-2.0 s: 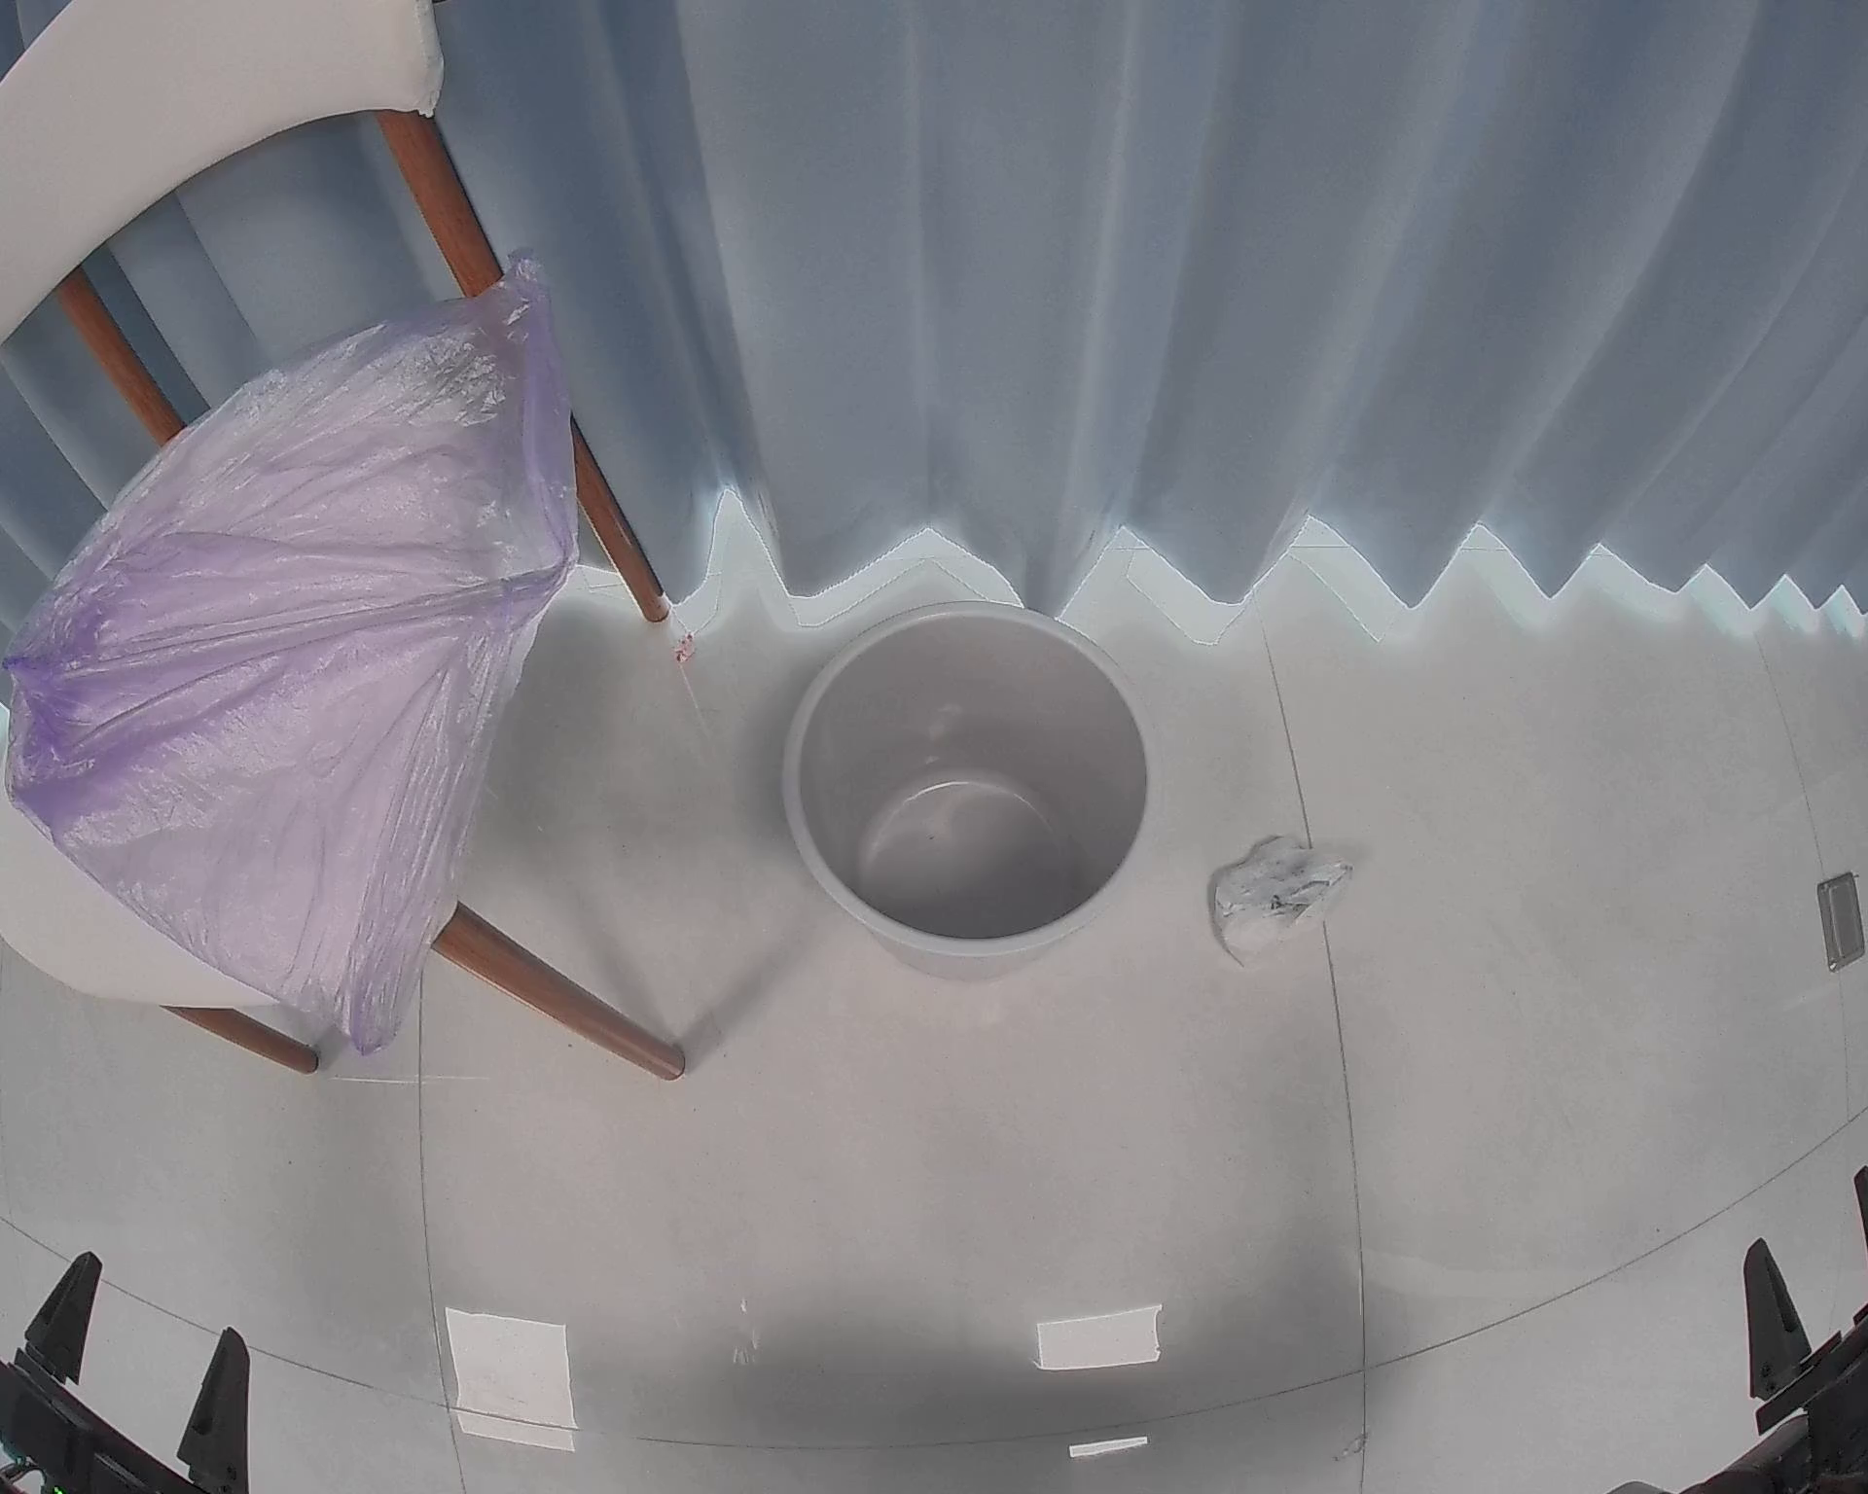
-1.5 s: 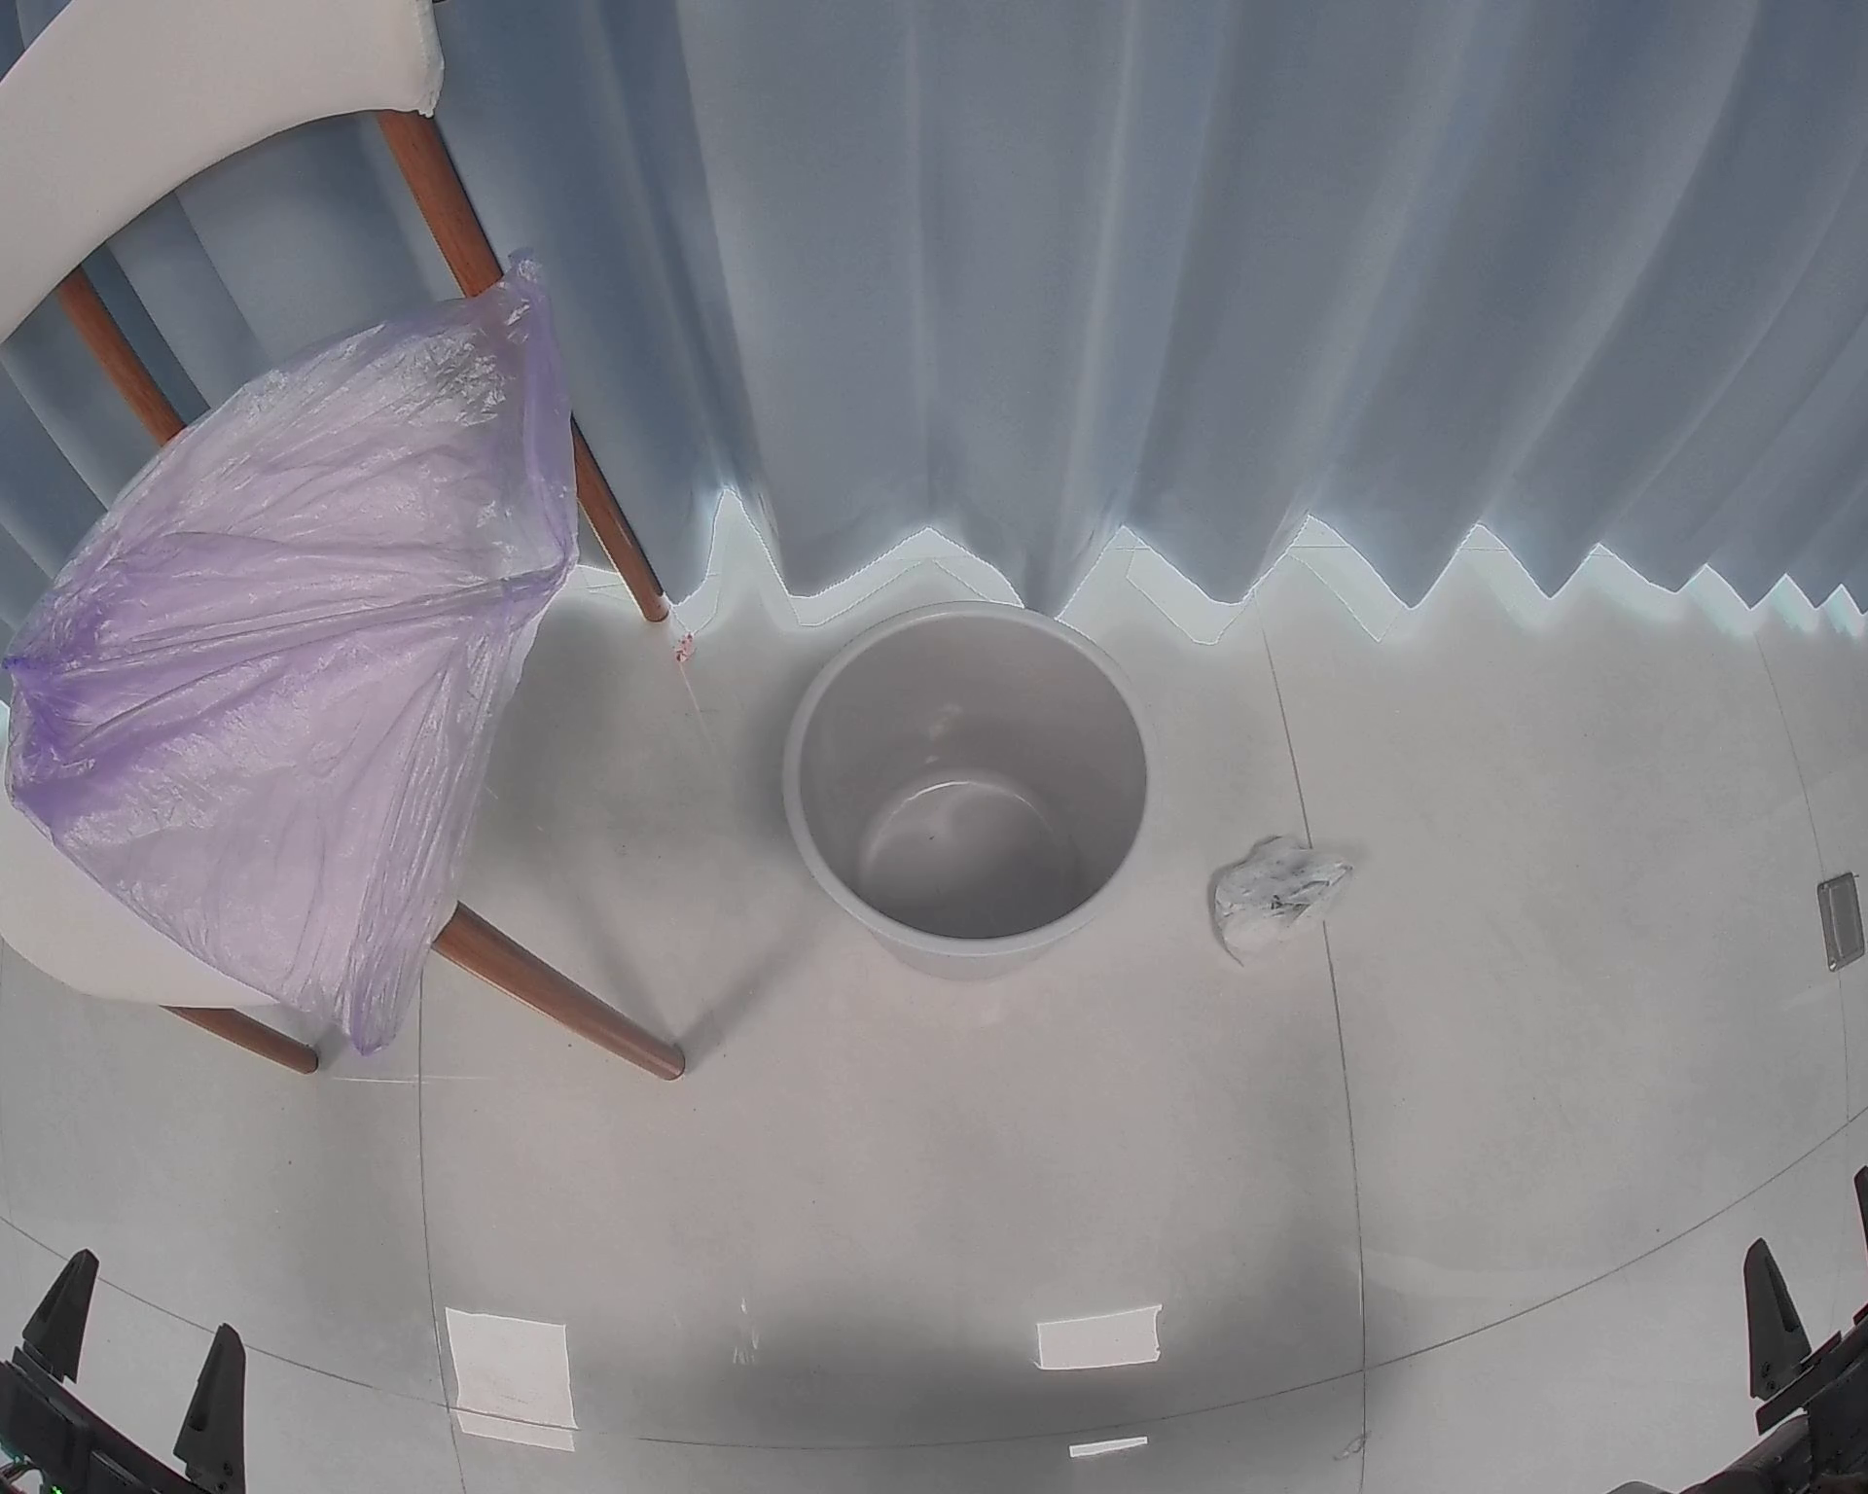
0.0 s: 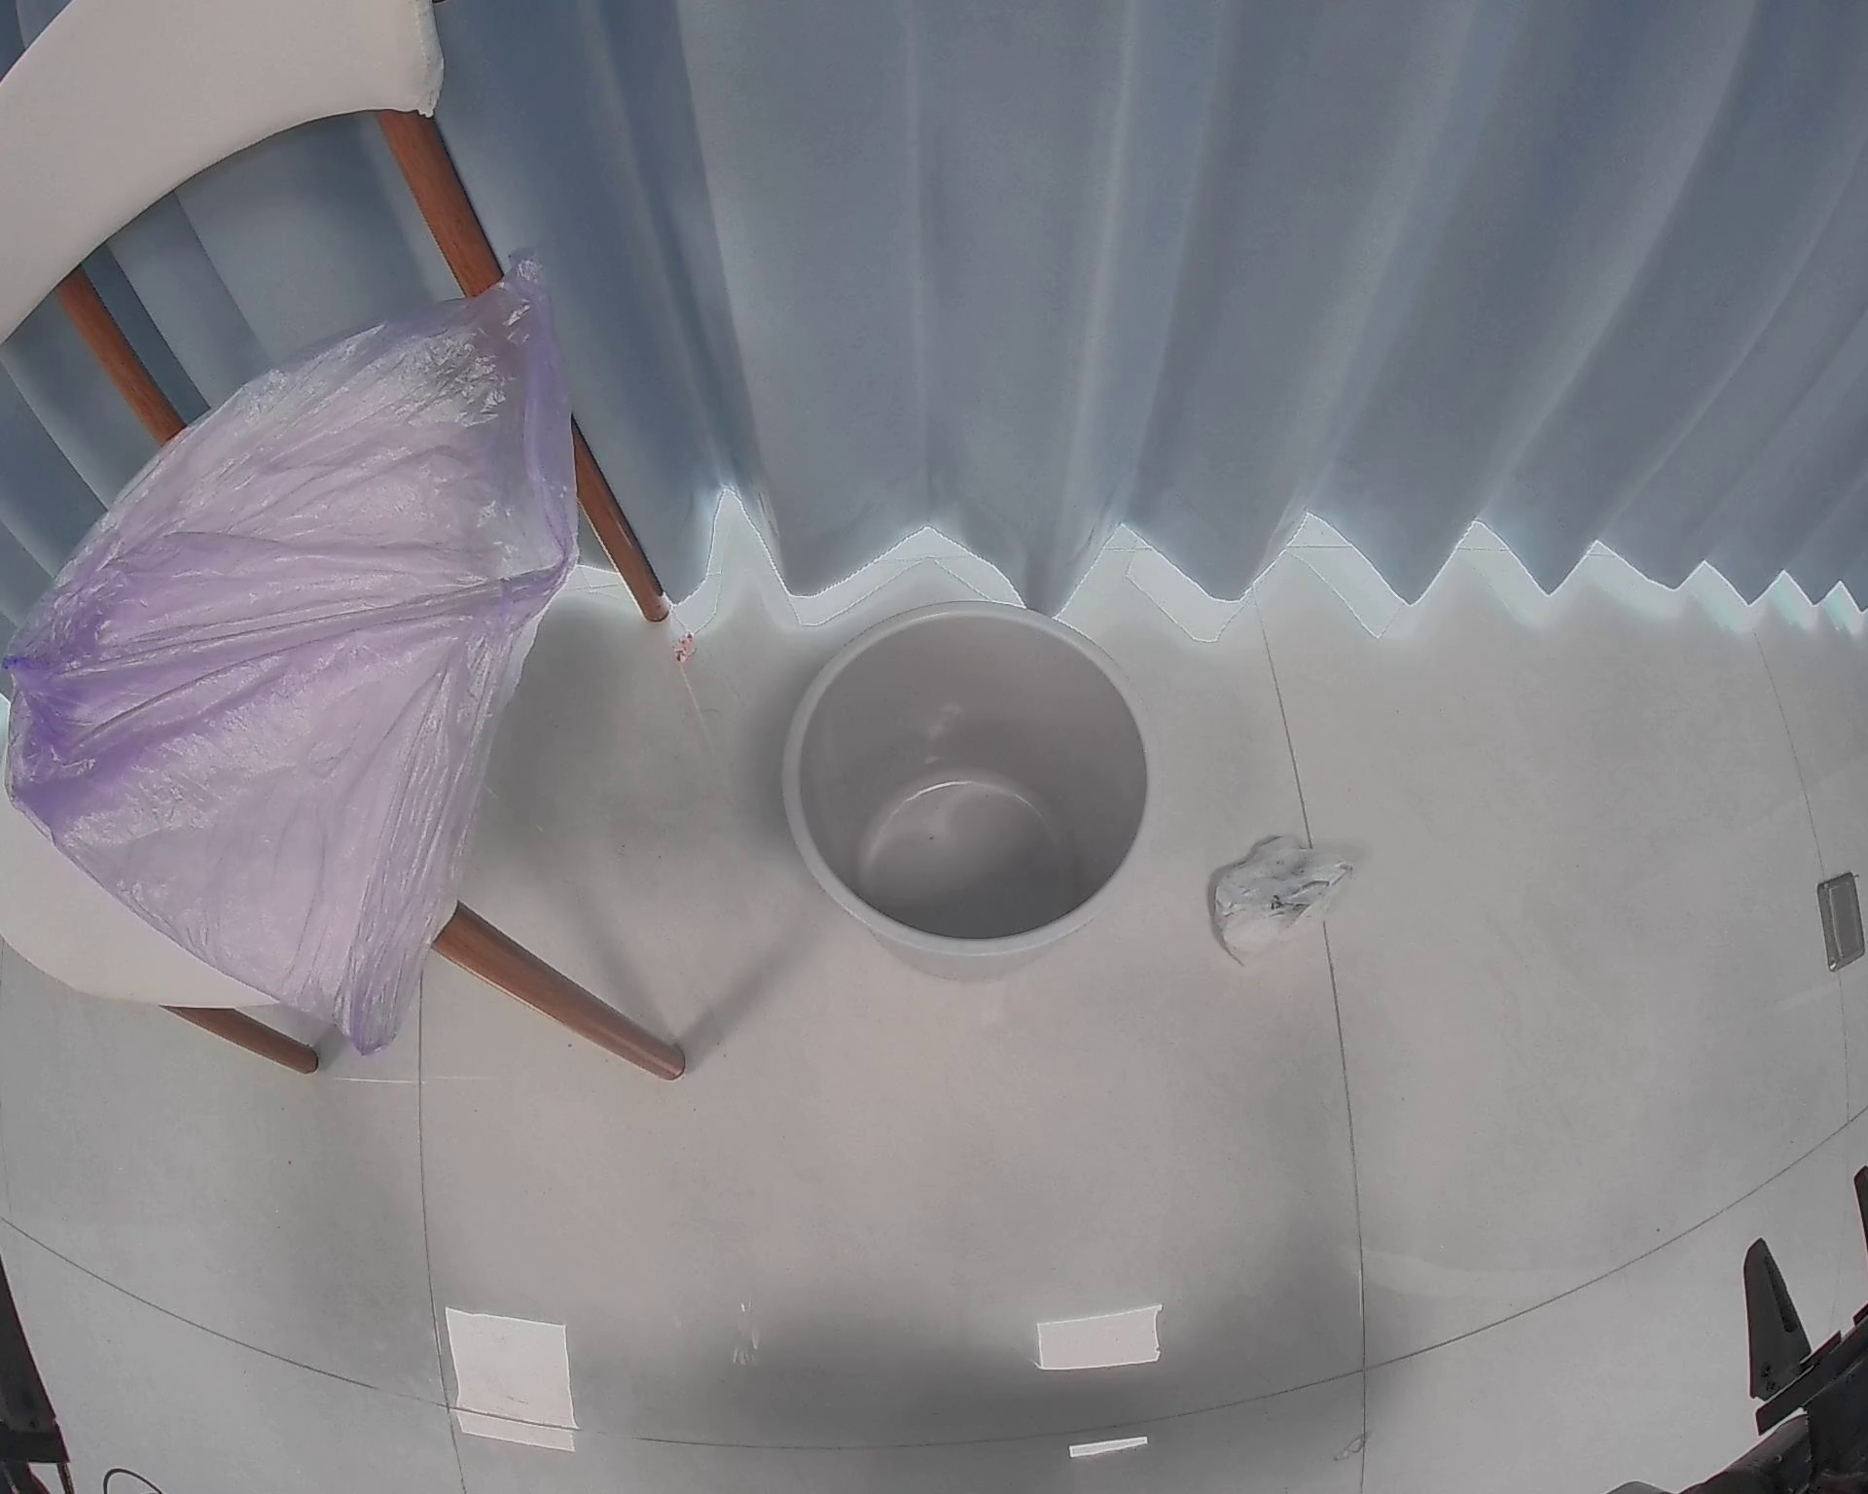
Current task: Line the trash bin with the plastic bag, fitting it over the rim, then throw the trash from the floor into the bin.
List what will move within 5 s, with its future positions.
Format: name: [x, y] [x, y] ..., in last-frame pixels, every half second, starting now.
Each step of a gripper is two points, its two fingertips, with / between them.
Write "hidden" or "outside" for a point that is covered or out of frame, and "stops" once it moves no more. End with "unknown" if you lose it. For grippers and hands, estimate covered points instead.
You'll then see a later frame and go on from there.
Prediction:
robot's left gripper: outside outside/[79, 1280] [8, 827]/[144, 1043] [131, 660]/[265, 858] [318, 715]/[483, 960] [458, 808]/[644, 1062] [410, 674]/[641, 839] [392, 620]/[575, 754] [391, 580]/[560, 699] [404, 573]/[539, 681] [473, 607]/[481, 613]

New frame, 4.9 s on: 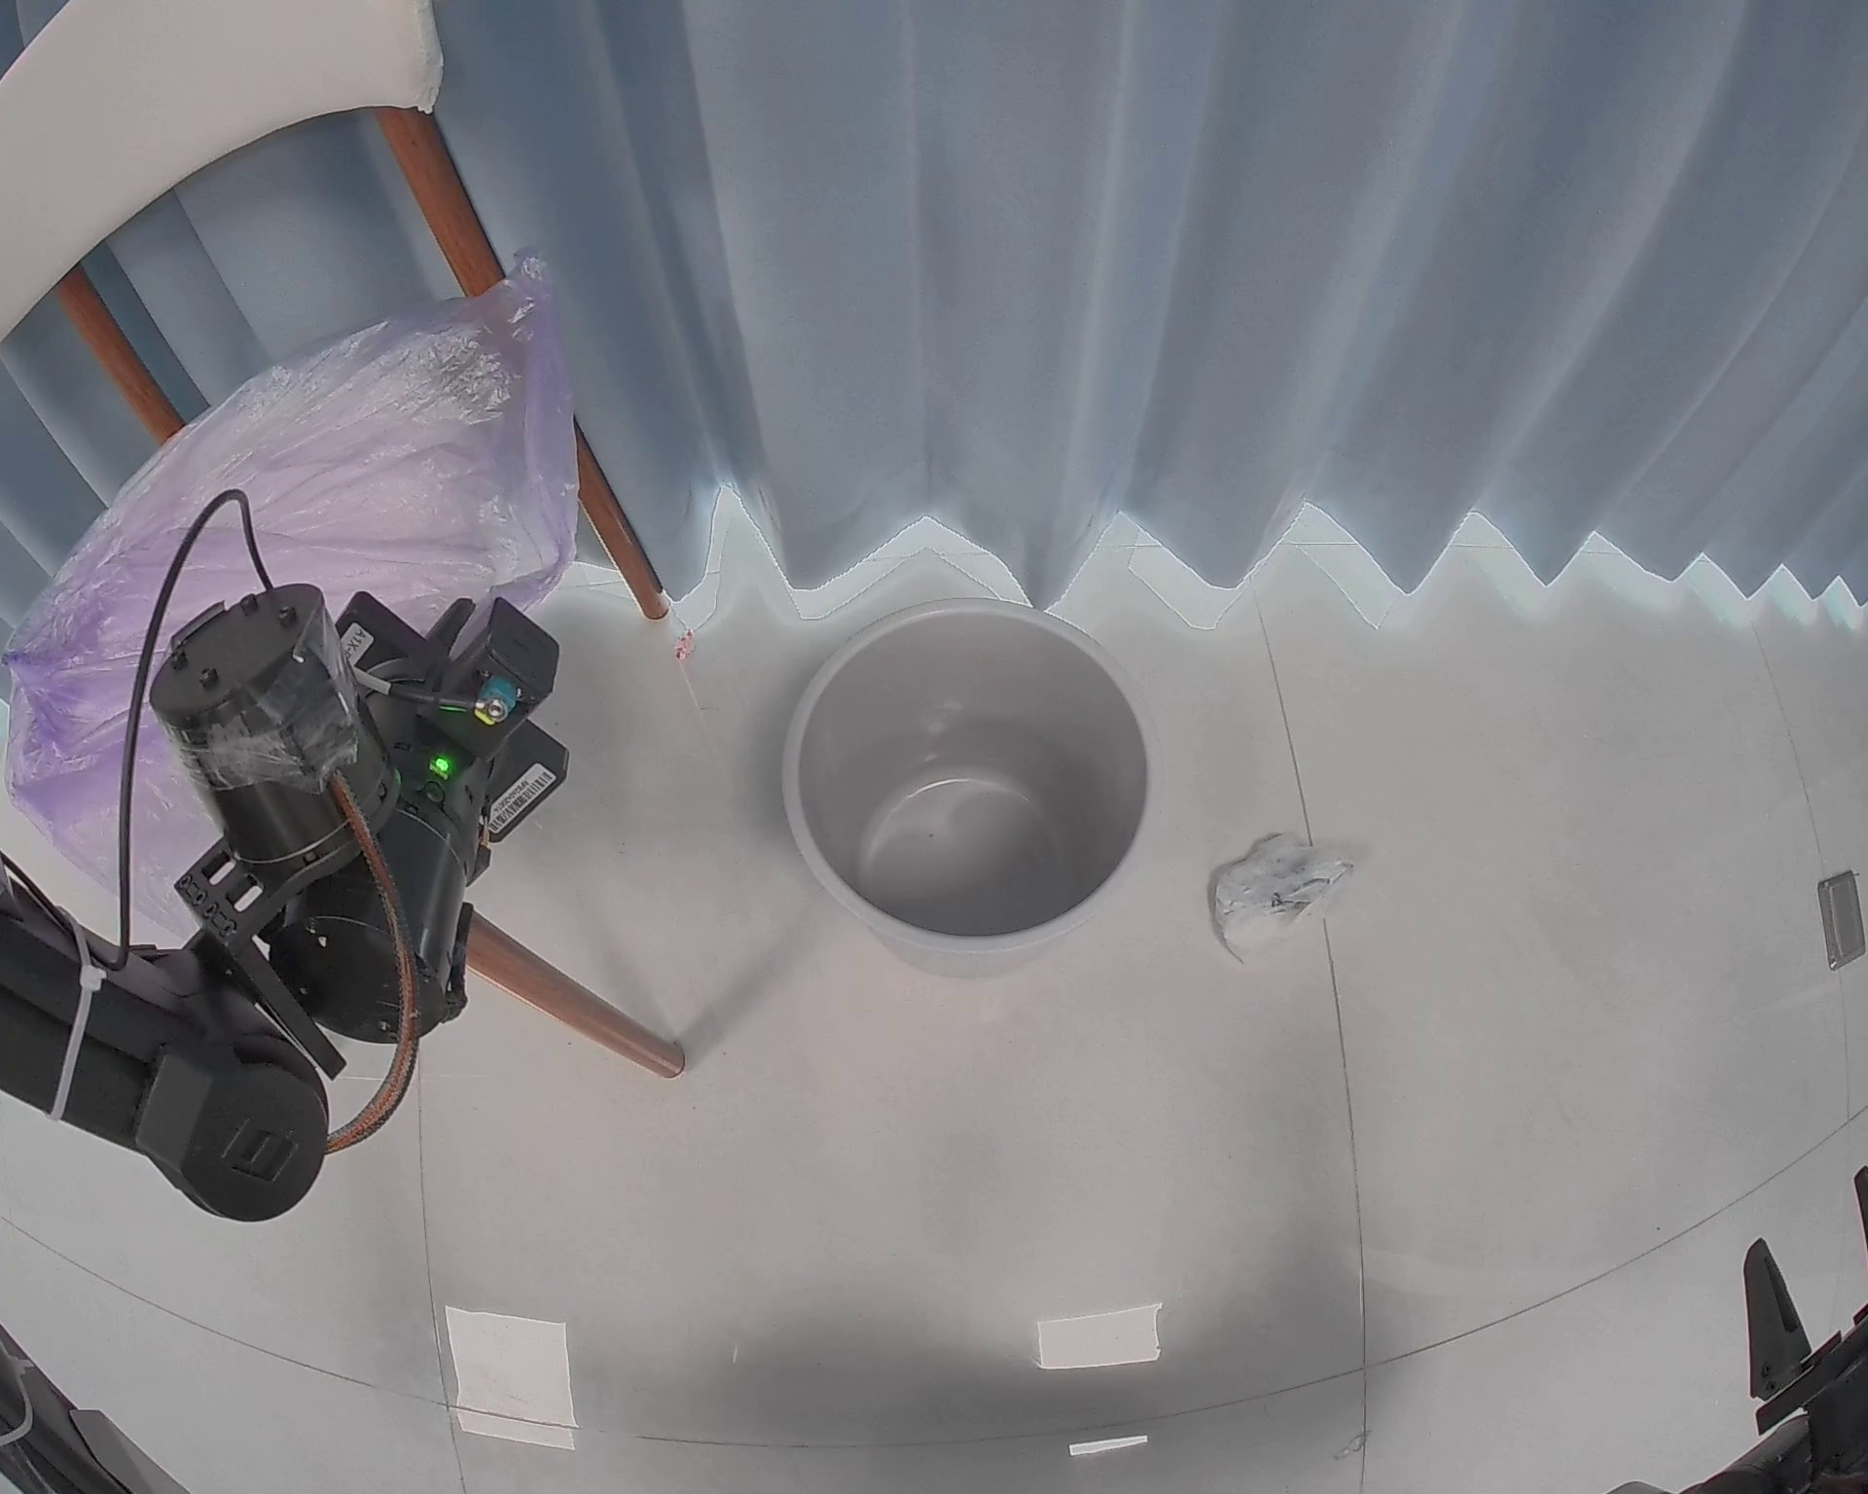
purple plastic bag: [315, 648] [374, 674] [432, 700] [420, 713] [429, 684] [453, 627] [519, 632] [595, 651] [671, 671] [773, 651] [880, 714]
robot's left gripper: [466, 616]/[473, 622] [530, 690]/[539, 696] [608, 827]/[618, 834] [603, 824]/[611, 829] [582, 643]/[588, 642] [625, 586]/[631, 585] [752, 485]/[759, 485] [869, 560]/[875, 558] [960, 534]/[964, 529] [1055, 462]/[1059, 454] [1173, 548]/[1179, 541]

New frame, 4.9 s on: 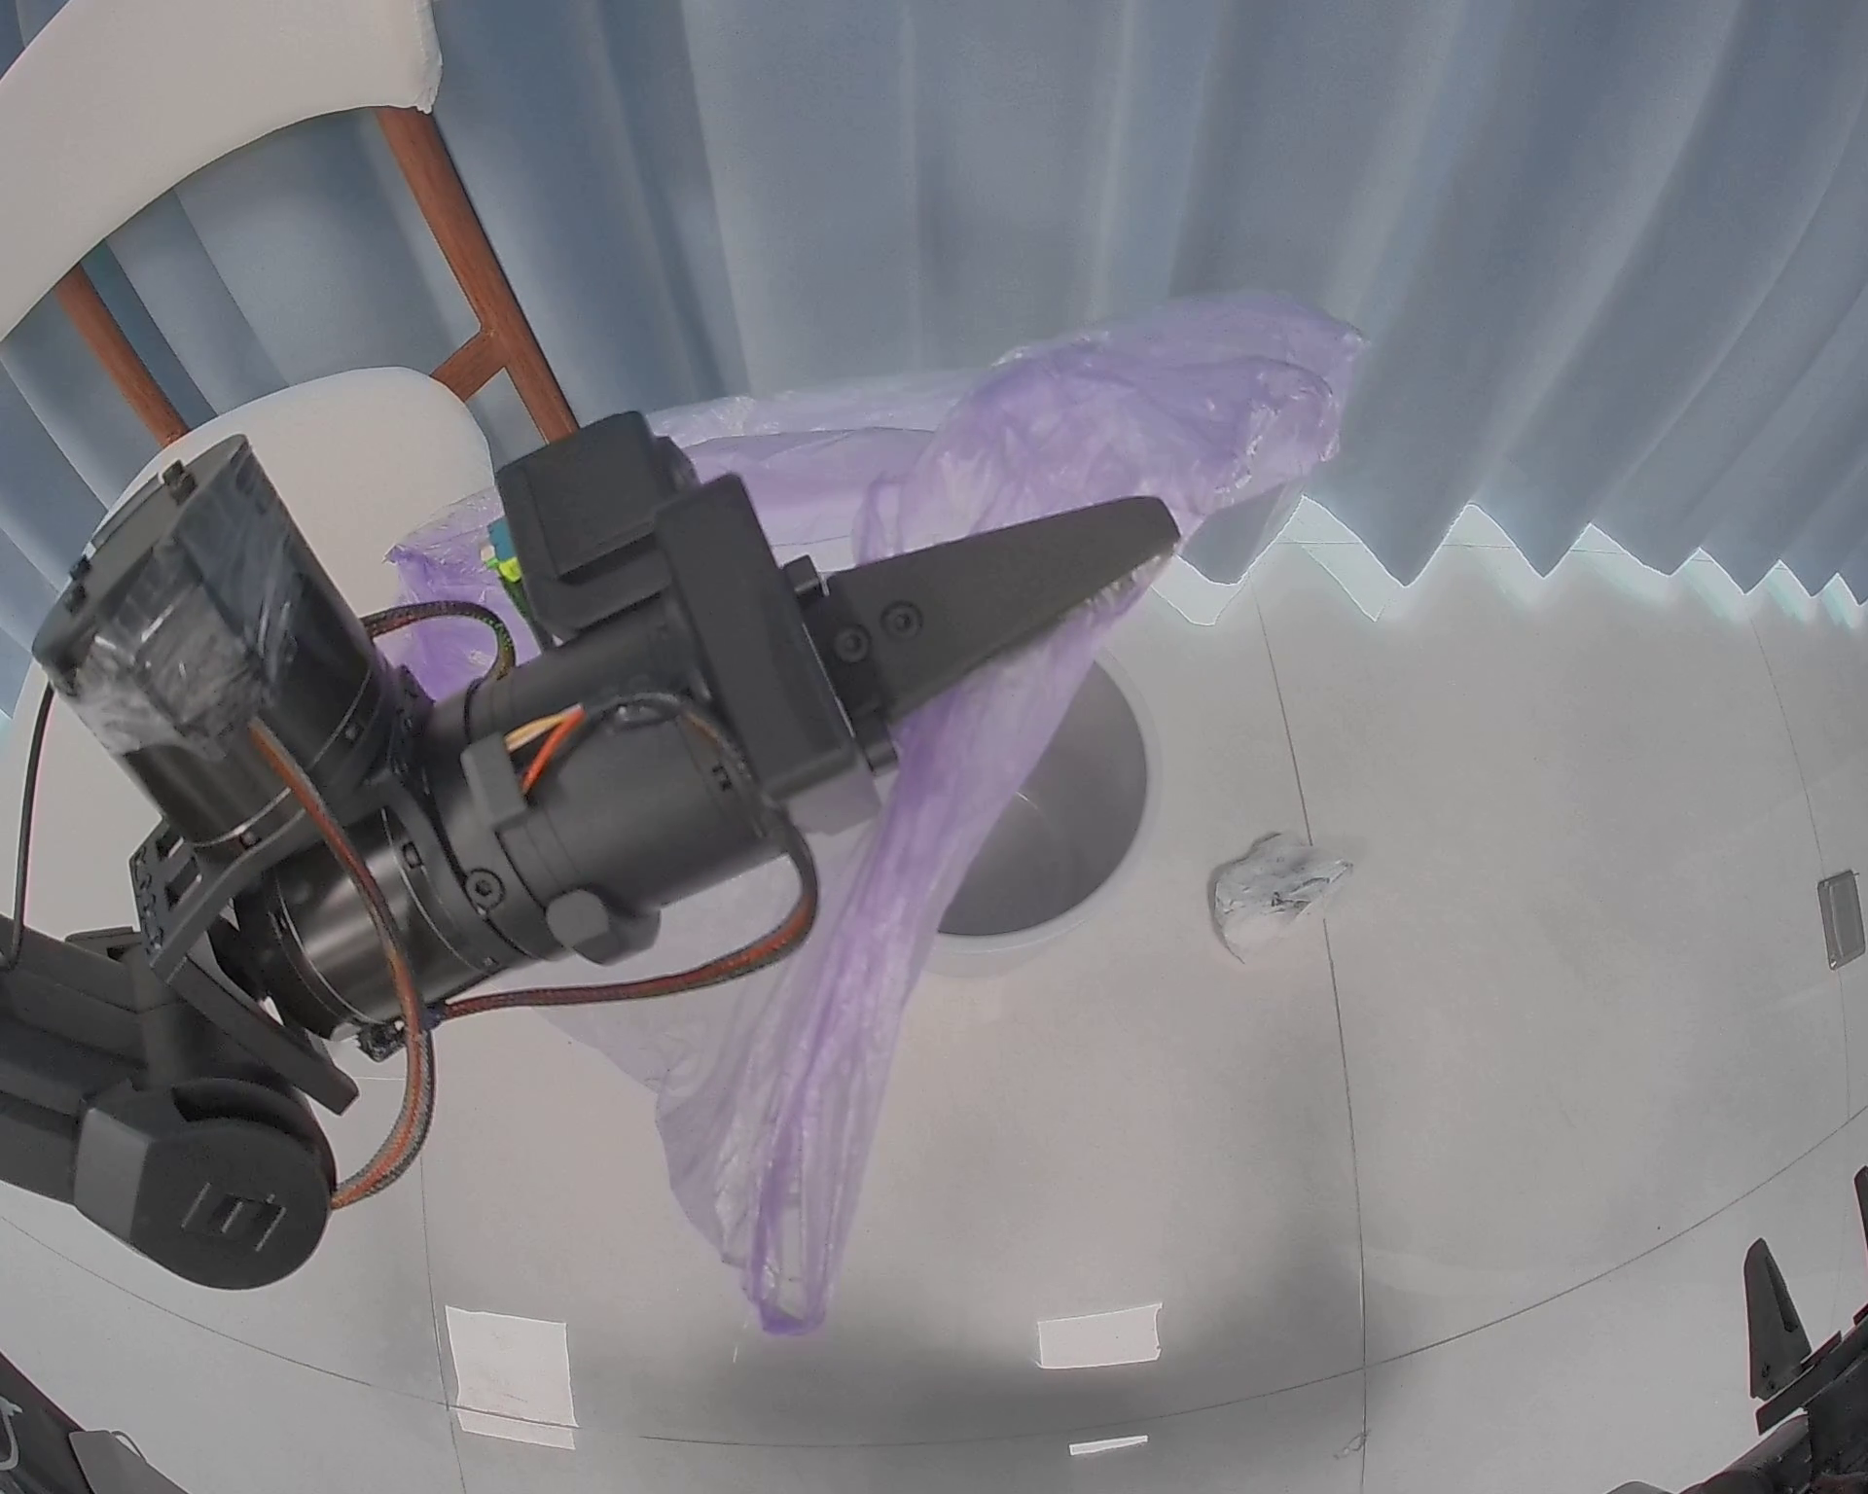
purple plastic bag: [852, 712] [989, 723] [1092, 767] [1135, 818] [1115, 806] [994, 737] [876, 651] [818, 606] [827, 595] [866, 590] [891, 613]
robot's left gripper: [1150, 530]/[1156, 522] [1248, 603]/[1255, 596] [1240, 650]/[1247, 645] [1239, 665]/[1245, 660] [1140, 574]/[1144, 570] [1012, 500]/[1013, 495] [885, 389]/[884, 383] [827, 357]/[826, 351] [828, 401]/[827, 397] [869, 389]/[869, 385] [856, 459]/[858, 457]

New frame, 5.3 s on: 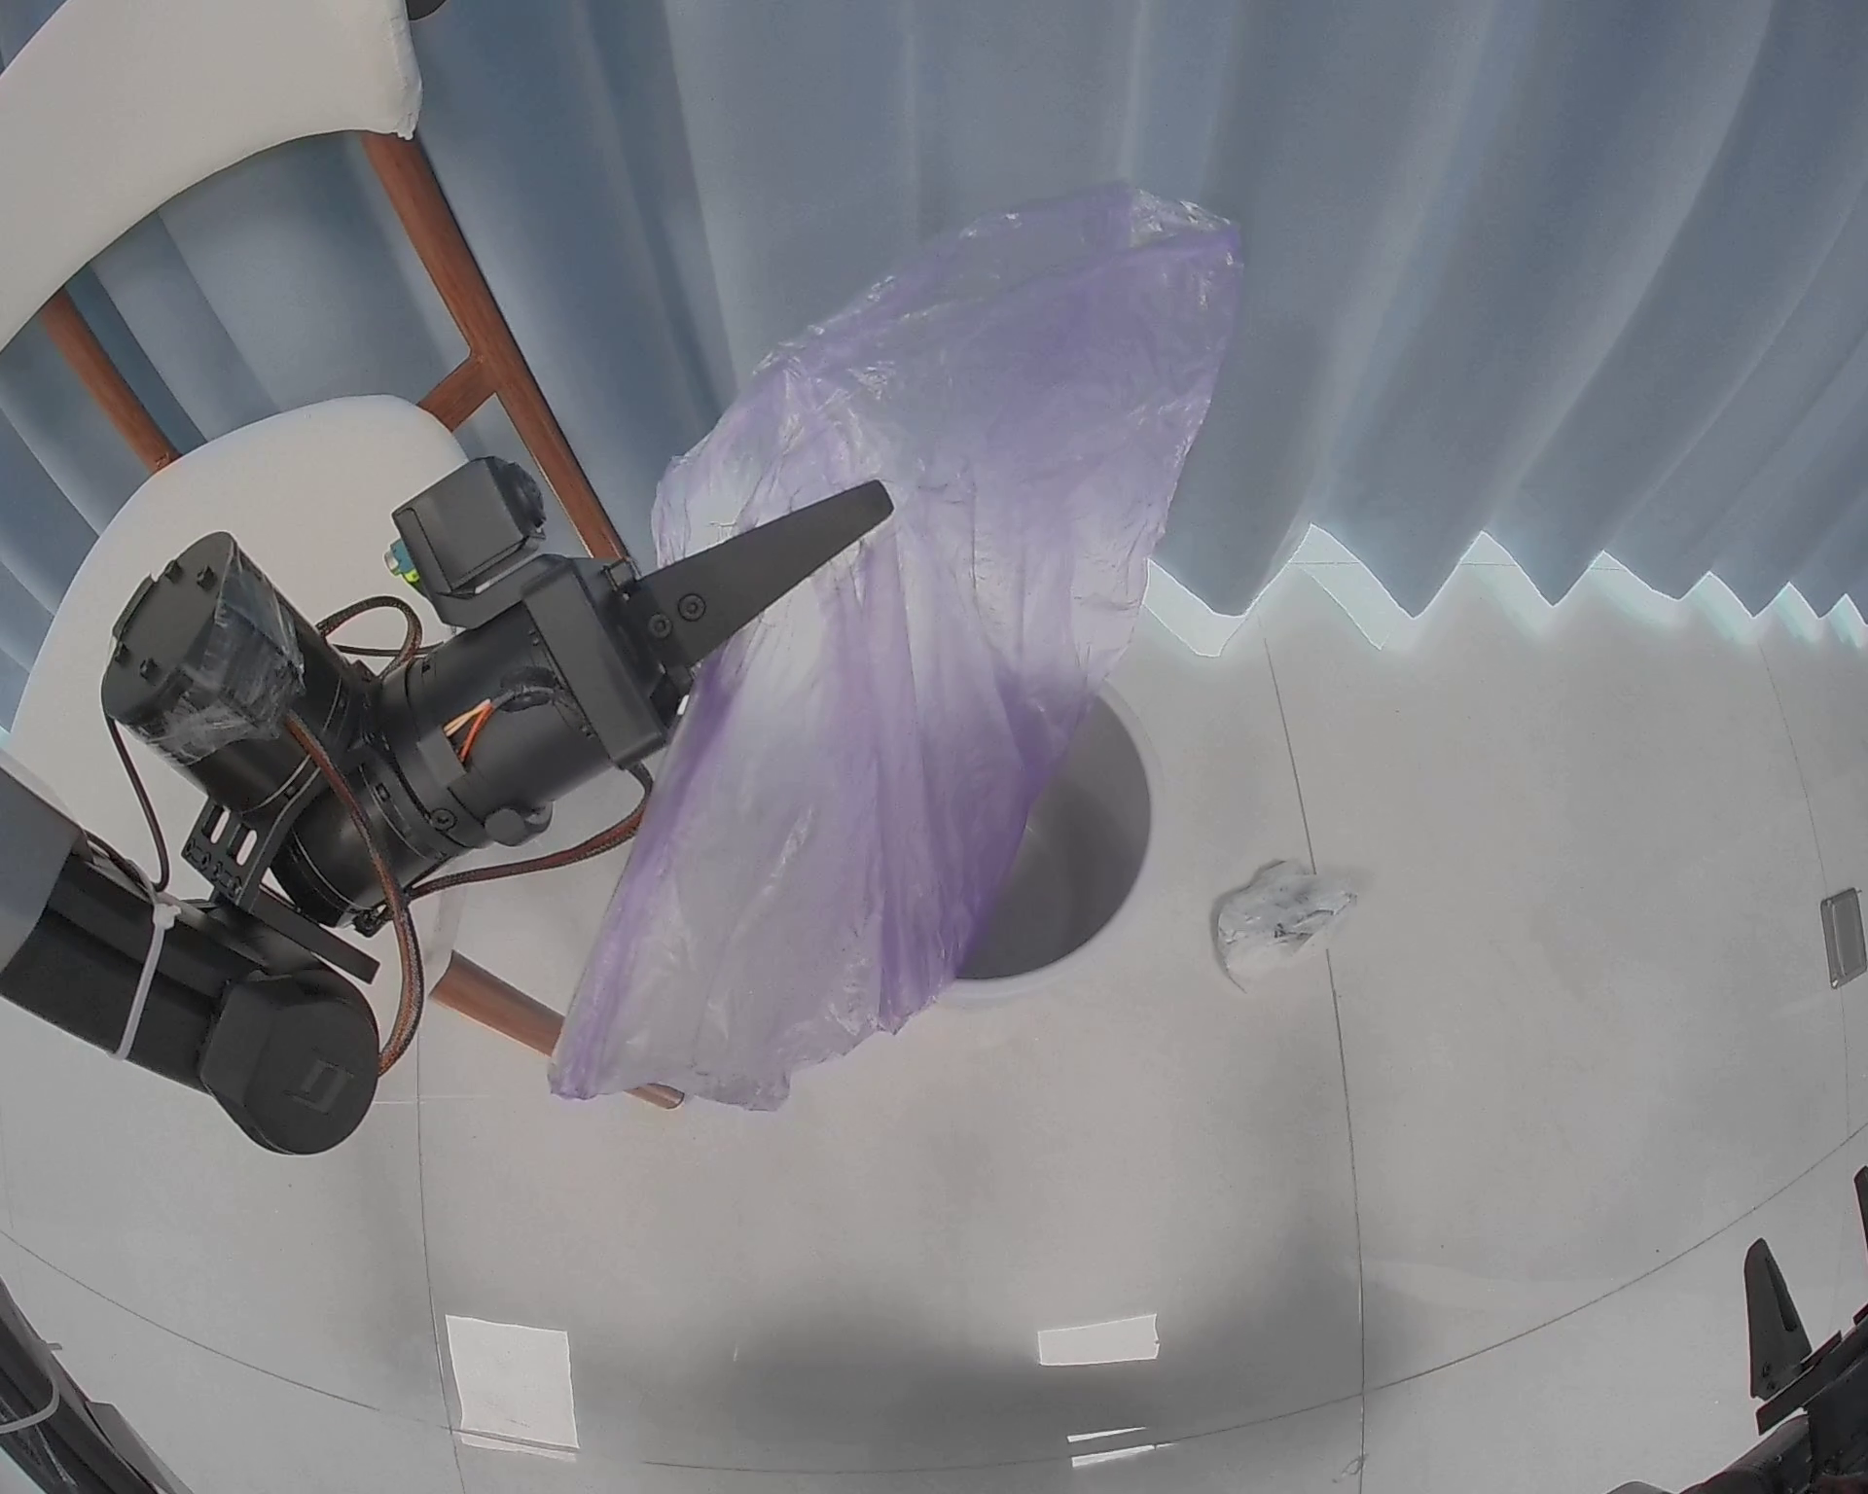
purple plastic bag: [893, 654] [916, 654] [940, 701] [971, 741] [989, 773] [998, 799] [1007, 817] [1013, 837] [1019, 858] [1004, 832] [1006, 805]
robot's left gripper: [868, 502]/[870, 501] [928, 520]/[930, 520] [959, 676]/[962, 678] [991, 815]/[995, 818] [958, 788]/[961, 791] [963, 827]/[967, 829] [964, 848]/[968, 851] [964, 876]/[968, 878] [965, 897]/[969, 900] [929, 839]/[933, 841] [933, 771]/[937, 772]

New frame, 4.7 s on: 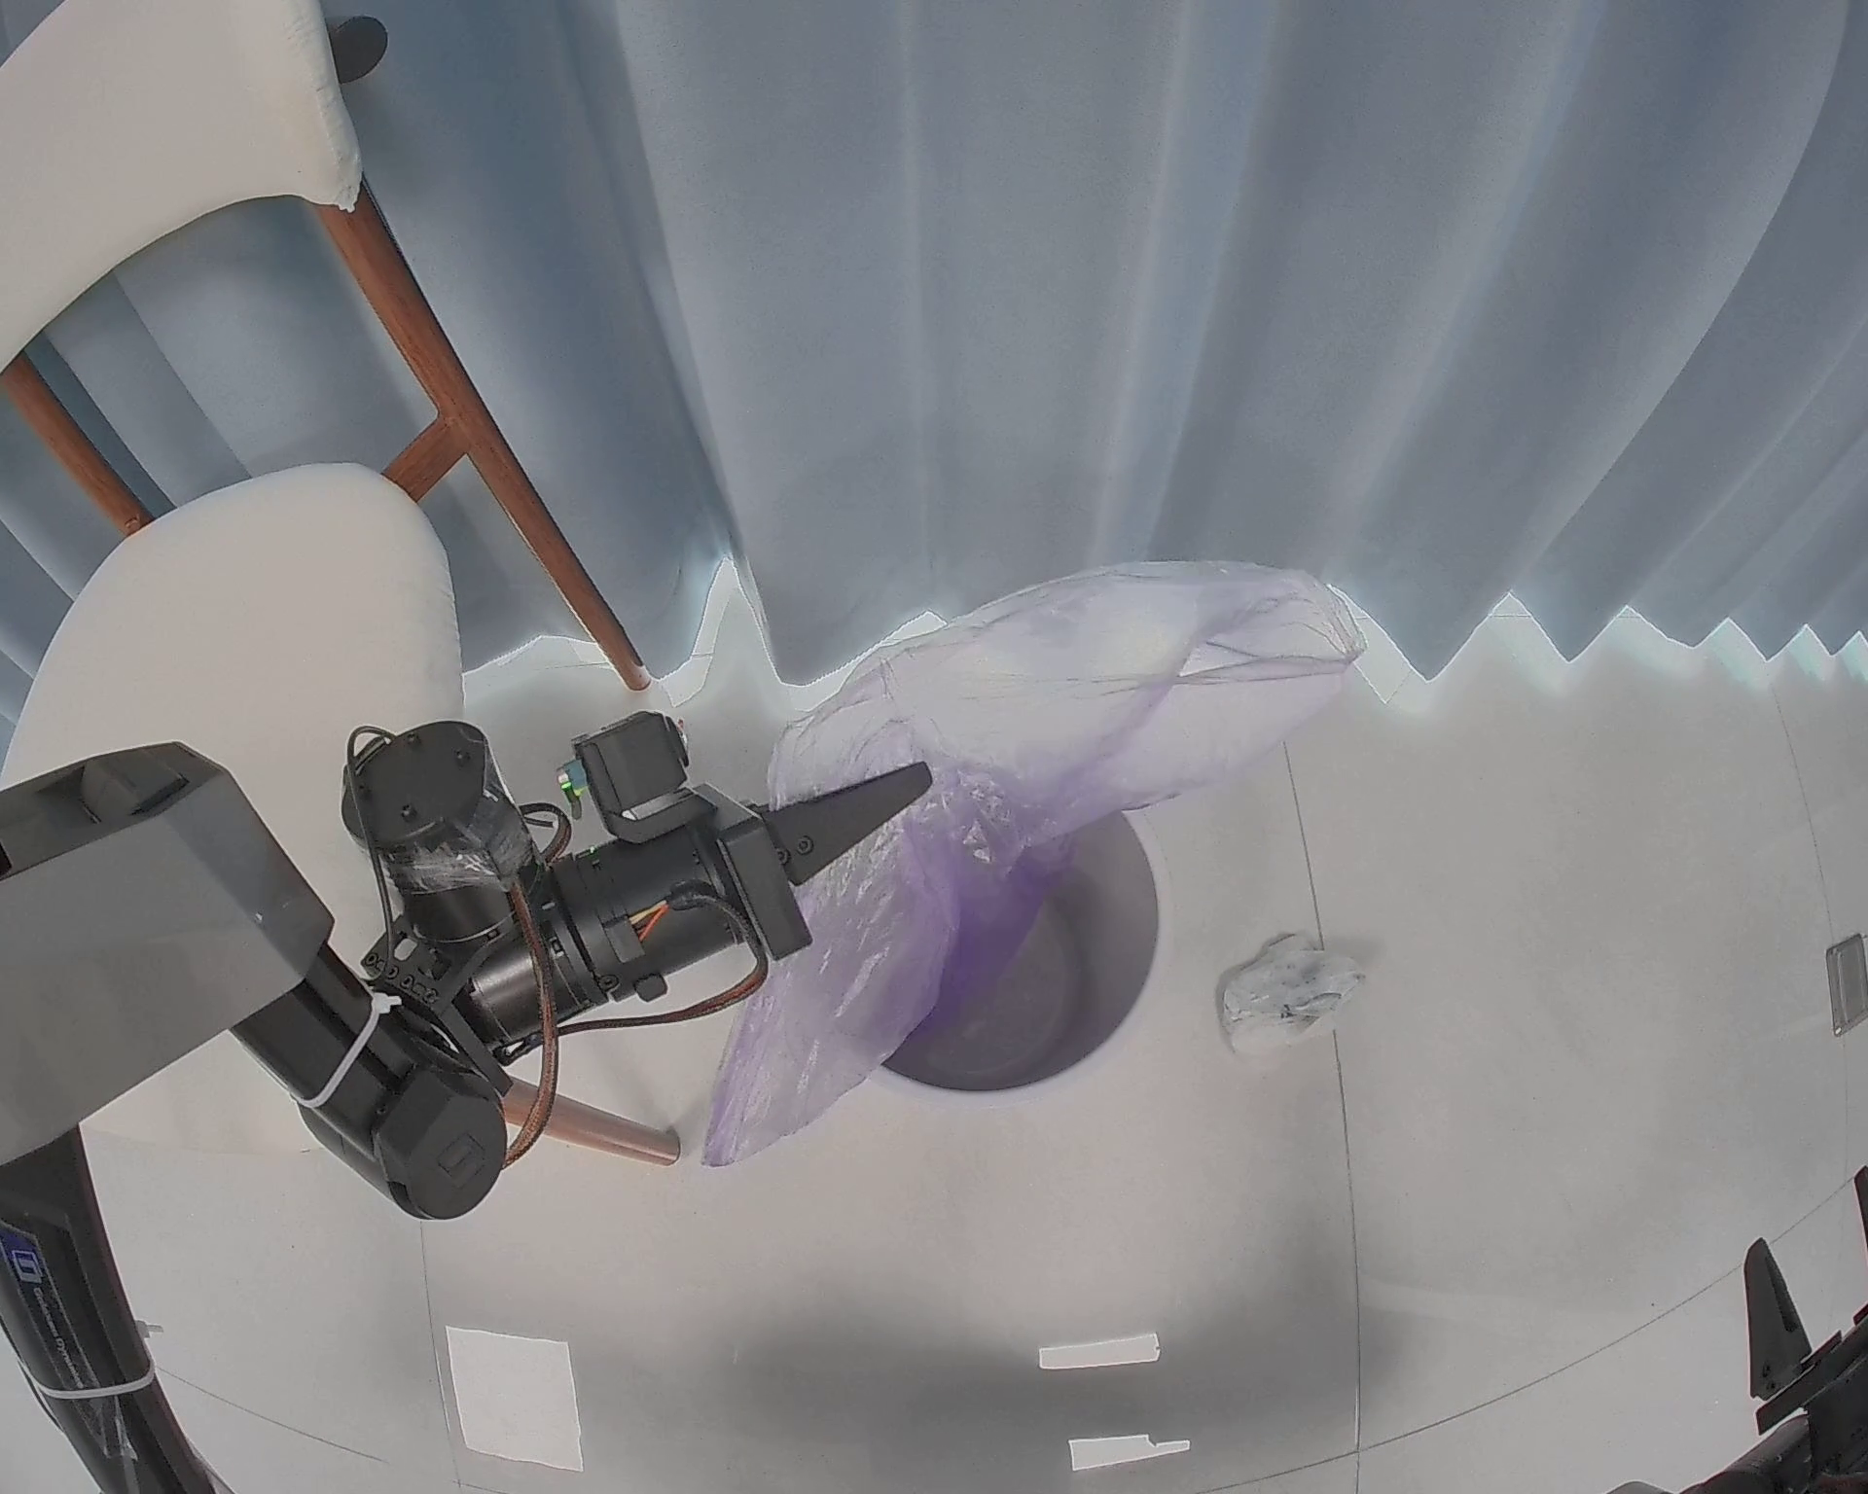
purple plastic bag: [992, 808] [1016, 802] [992, 817] [978, 811] [972, 805] stops
robot's left gripper: [905, 775]/[909, 776] [980, 783]/[986, 784] [917, 805]/[925, 808] [873, 813]/[882, 817] [880, 806]/[889, 810] [882, 796]/[890, 799] [881, 795]/[890, 799] [874, 793]/[883, 797] [864, 781]/[873, 785] [849, 761]/[857, 764] [852, 772]/[861, 775]
robot's right gripper: [1760, 1249]/[1858, 1184] [1759, 1249]/[1858, 1184] [1759, 1249]/[1858, 1184] [1762, 1246]/[1861, 1180] [1805, 1201]/[1864, 1146] [1699, 1260]/[1744, 1232] [1614, 1117]/[1680, 1121] [1516, 995]/[1601, 1013] [1471, 947]/[1558, 973] [1390, 893]/[1479, 913] [1250, 804]/[1331, 809]

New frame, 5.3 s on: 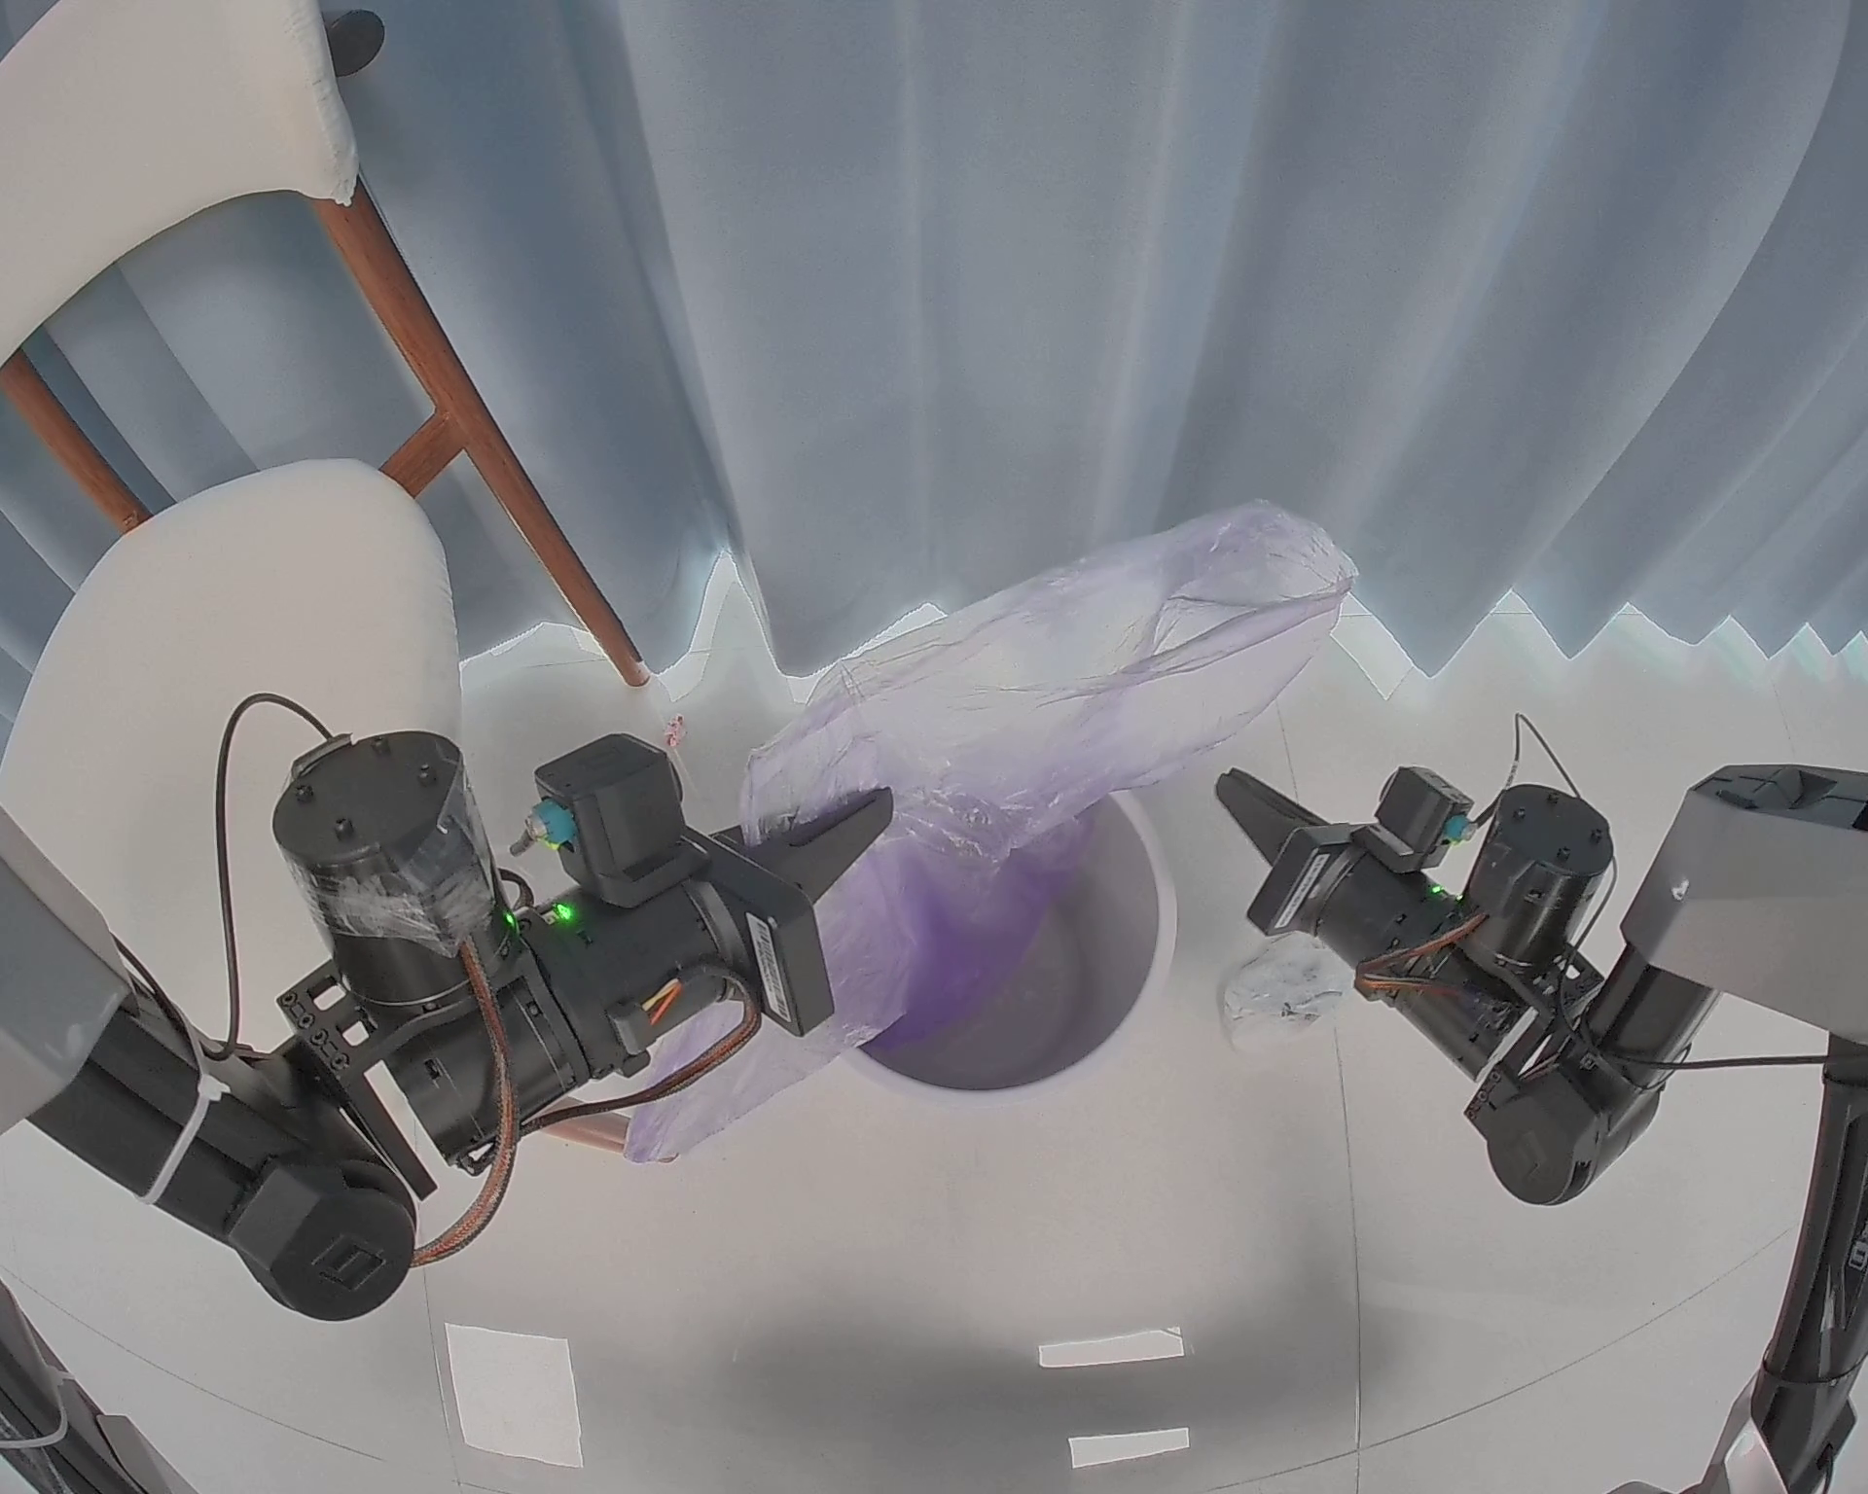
purple plastic bag: [972, 808] [984, 823] [998, 840] [1005, 858] [1010, 873] [1012, 878] [1014, 883] [1016, 889] [1023, 883] [1030, 875] [1013, 922]
robot's left gripper: [874, 800]/[882, 804] [885, 802]/[893, 806] [895, 834]/[902, 837] [906, 862]/[914, 865] [903, 892]/[911, 896] [905, 897]/[913, 901] [904, 883]/[912, 888] [910, 875]/[918, 879] [915, 847]/[944, 862] [836, 802]/[1011, 835] [674, 716]/[832, 709]
robot's right gripper: [1225, 793]/[1230, 793] [1027, 1000]/[1034, 998] [1141, 1106]/[1148, 1103] [1219, 1032]/[1285, 1091] [1315, 715]/[1361, 876] [1286, 734]/[1344, 884] [1226, 786]/[1294, 921] [1241, 861]/[1253, 883] [1261, 894]/[1266, 901] [1263, 871]/[1267, 878] [1278, 951]/[1283, 956]

